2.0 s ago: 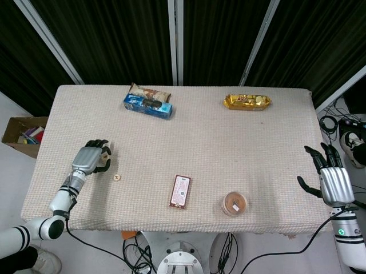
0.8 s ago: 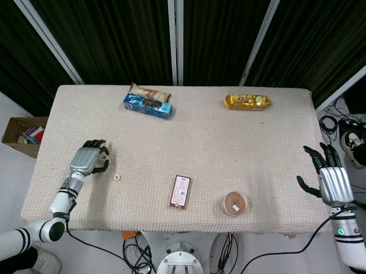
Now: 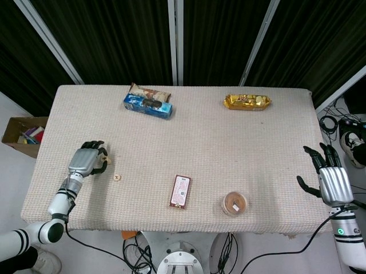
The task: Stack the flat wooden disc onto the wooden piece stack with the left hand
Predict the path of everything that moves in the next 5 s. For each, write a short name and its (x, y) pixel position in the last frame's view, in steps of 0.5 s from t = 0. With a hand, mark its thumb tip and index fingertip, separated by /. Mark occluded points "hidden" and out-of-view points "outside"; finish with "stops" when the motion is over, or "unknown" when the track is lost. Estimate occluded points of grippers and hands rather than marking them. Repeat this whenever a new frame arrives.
flat wooden disc: (117, 178) (117, 178) (117, 178) (117, 178) (117, 177) (117, 176) (112, 164) (104, 159) stops
left robot hand: (106, 162)/(106, 155) (106, 161)/(108, 154) (111, 175)/(115, 166) (115, 182)/(120, 173) (116, 181)/(119, 173) (116, 180)/(119, 173) (110, 168)/(113, 160) (102, 163)/(104, 155) (102, 162)/(104, 154) (103, 162)/(105, 154) (102, 161)/(105, 150)

